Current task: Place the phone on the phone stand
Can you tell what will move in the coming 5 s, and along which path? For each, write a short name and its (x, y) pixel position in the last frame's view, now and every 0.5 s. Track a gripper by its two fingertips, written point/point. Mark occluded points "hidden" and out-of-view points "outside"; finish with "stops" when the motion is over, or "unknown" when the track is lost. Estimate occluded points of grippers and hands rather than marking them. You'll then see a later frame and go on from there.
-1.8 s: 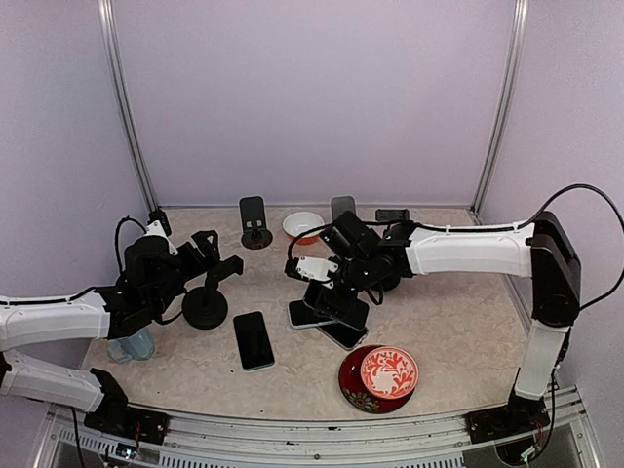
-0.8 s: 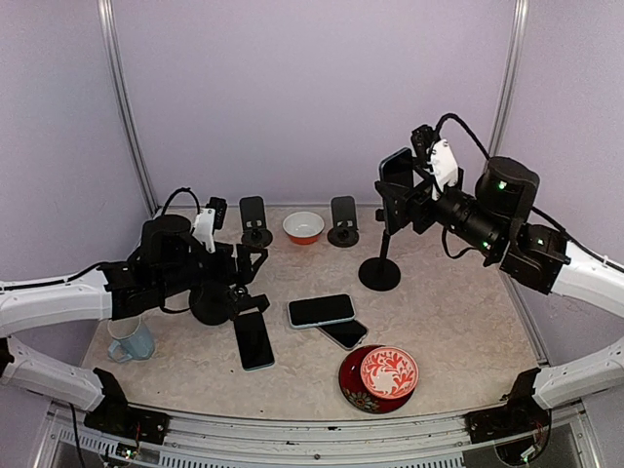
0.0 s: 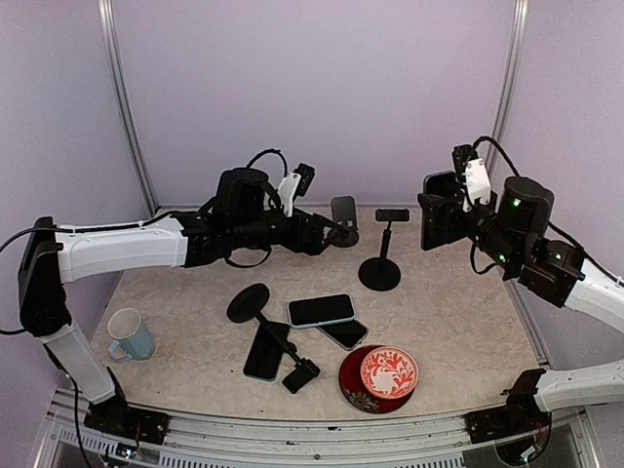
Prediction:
black phone: (439, 211) (432, 215) (427, 225) (429, 228) (431, 231) (432, 232) (433, 231) (431, 232) (429, 234) (426, 236) (411, 233)
black clamp phone stand: (383, 255) (383, 255) (383, 255) (383, 255) (383, 255) (383, 255) (383, 255) (383, 255) (383, 255) (382, 255) (384, 275)
robot's left gripper: (315, 221)/(343, 231) (319, 219)/(349, 231) (341, 218)/(363, 228) (357, 213)/(374, 220) (370, 213)/(385, 218) (377, 219)/(386, 222) (376, 212)/(383, 215) (375, 215)/(381, 217) (375, 218)/(381, 220) (378, 219)/(379, 220) (383, 240)/(385, 241)
robot's right gripper: (421, 196)/(452, 186) (414, 201)/(444, 191) (410, 210)/(439, 201) (414, 213)/(443, 205) (415, 216)/(444, 208) (418, 215)/(446, 207) (417, 216)/(446, 207) (415, 217)/(444, 208) (414, 219)/(442, 210) (410, 222)/(438, 212) (393, 221)/(417, 206)

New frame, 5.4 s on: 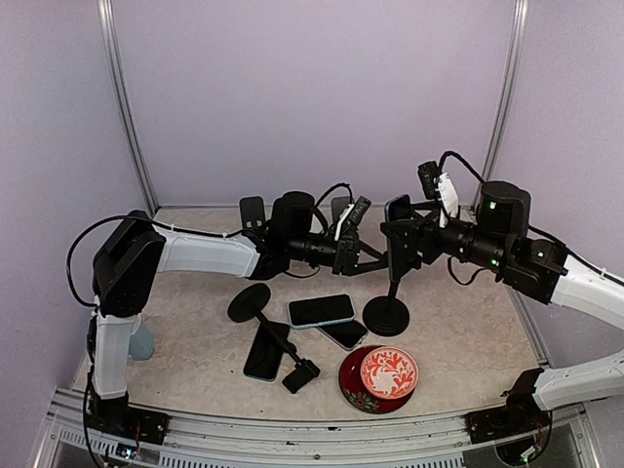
black phone: (399, 238) (395, 253) (397, 251) (395, 253) (395, 255) (393, 256) (389, 256) (387, 254) (387, 251) (386, 247) (387, 244)
black clamp phone stand: (389, 297) (387, 296) (385, 294) (382, 292) (382, 292) (380, 292) (378, 291) (377, 290) (376, 289) stops
robot's left gripper: (386, 262)/(387, 264) (383, 261)/(384, 262) (382, 259)/(384, 260) (379, 257)/(381, 258) (379, 256)/(381, 257) (376, 257)/(379, 258) (372, 257)/(375, 258) (366, 256)/(369, 257) (363, 256)/(366, 256) (363, 251)/(366, 251) (362, 250)/(365, 250)
robot's right gripper: (384, 225)/(406, 210) (378, 239)/(401, 227) (385, 233)/(410, 225) (382, 234)/(407, 226) (382, 239)/(408, 232) (380, 240)/(406, 232) (376, 240)/(403, 231) (376, 238)/(403, 229) (375, 237)/(403, 229) (371, 228)/(401, 224) (368, 225)/(400, 222)

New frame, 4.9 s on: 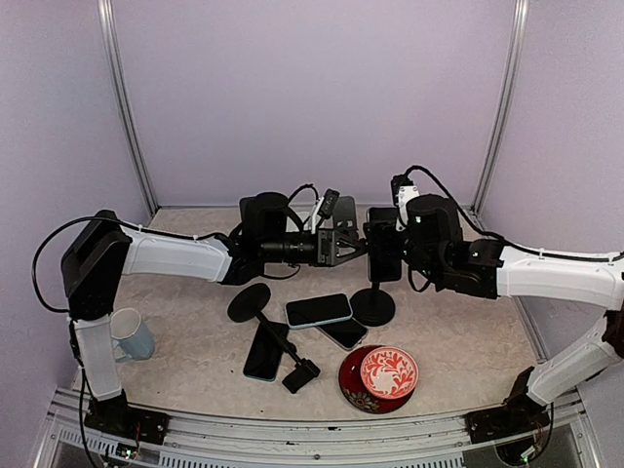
black phone: (385, 245) (393, 242) (398, 241) (398, 241) (398, 242) (398, 243) (397, 246) (397, 250) (397, 250) (396, 250) (401, 238)
black clamp phone stand: (375, 287) (383, 278) (387, 275) (387, 276) (387, 276) (387, 277) (387, 280) (386, 285) (386, 285) (386, 284) (394, 273)
robot's left gripper: (363, 251)/(366, 250) (360, 250)/(366, 249) (358, 245)/(366, 243) (354, 247)/(364, 245) (355, 259)/(367, 256) (367, 250)/(378, 247) (367, 252)/(378, 248) (361, 262)/(374, 258) (291, 261)/(308, 266) (226, 289)/(249, 297) (218, 300)/(243, 307)
robot's right gripper: (369, 226)/(401, 223) (372, 221)/(404, 219) (383, 222)/(415, 221) (382, 223)/(413, 220) (380, 223)/(412, 220) (381, 224)/(412, 221) (382, 204)/(421, 200) (392, 201)/(433, 198) (389, 227)/(432, 220) (369, 224)/(413, 216) (367, 221)/(398, 215)

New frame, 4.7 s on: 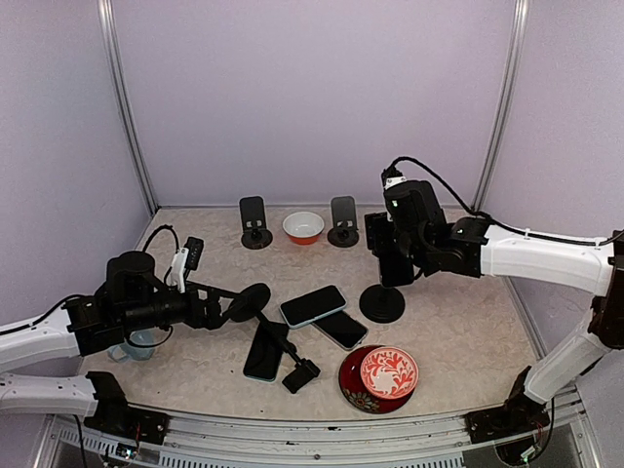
black phone: (395, 250) (407, 227) (423, 199) (420, 178) (419, 182) (419, 181) (421, 183) stops
black clamp phone stand: (385, 284) (401, 264) (420, 238) (416, 217) stops
robot's left gripper: (220, 292)/(245, 299) (218, 302)/(243, 309) (219, 308)/(244, 314) (221, 310)/(246, 315) (223, 310)/(248, 312) (226, 314)/(253, 317) (223, 310)/(249, 314) (221, 316)/(246, 320) (212, 311)/(239, 313) stops
robot's right gripper: (369, 222)/(402, 217) (365, 212)/(397, 205) (398, 168)/(429, 163) (395, 154)/(422, 151) (404, 152)/(428, 150) (400, 158)/(424, 155) (405, 139)/(440, 135) (348, 197)/(383, 178) (311, 331)/(332, 299) (302, 372)/(319, 345) (295, 370)/(314, 344)

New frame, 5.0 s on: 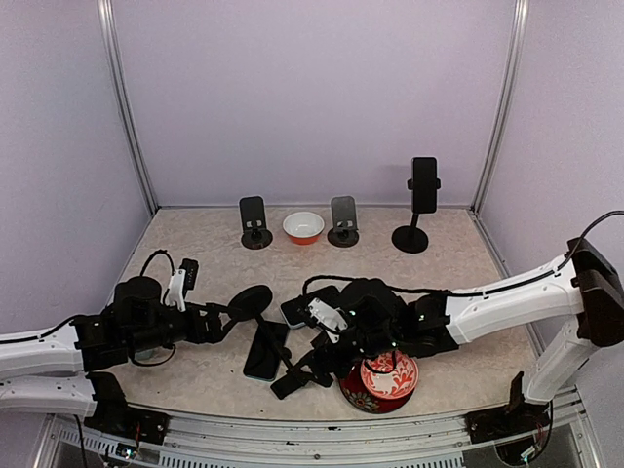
black clamp phone stand: (267, 337) (267, 337) (250, 338) (262, 328) (271, 321) (272, 318) (275, 315) (277, 312) (275, 311) (271, 311) (271, 307)
robot's left gripper: (214, 311)/(241, 313) (213, 298)/(240, 300) (211, 298)/(238, 301) (210, 299)/(235, 302) (212, 301)/(238, 305) (216, 304)/(241, 308) (218, 306)/(243, 312) (222, 309)/(246, 315) (222, 311)/(246, 317) stops
robot's right gripper: (293, 373)/(312, 347) (290, 383)/(300, 371) (285, 370)/(290, 361) (298, 344)/(302, 336) (303, 335)/(308, 326) (304, 332)/(309, 324) (308, 324)/(312, 315) (309, 322)/(314, 314) (307, 320)/(312, 312) (300, 320)/(305, 313) (301, 315)/(307, 307)

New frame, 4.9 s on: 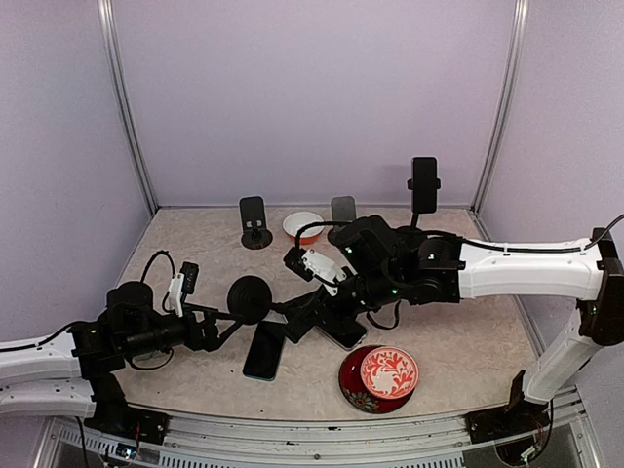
black clamp phone stand: (271, 308) (271, 296) (270, 304) (268, 312) (267, 320) (262, 333) (263, 344) (261, 332) (252, 315) (259, 331) (259, 347)
robot's left gripper: (218, 312)/(241, 319) (220, 308)/(242, 318) (222, 301)/(242, 318) (237, 300)/(259, 328) (254, 301)/(280, 334) (264, 313)/(281, 335) (281, 338)/(283, 344) (276, 326)/(279, 331) (267, 316)/(271, 321) (280, 338)/(282, 344) (281, 350)/(283, 356)
robot's right gripper: (301, 316)/(306, 309) (304, 303)/(309, 295) (291, 295)/(295, 287) (294, 305)/(297, 297) (300, 310)/(302, 301) (303, 318)/(305, 309) (293, 303)/(295, 294) (312, 287)/(323, 241) (345, 279)/(366, 238) (296, 265)/(315, 225) (275, 279)/(287, 255)

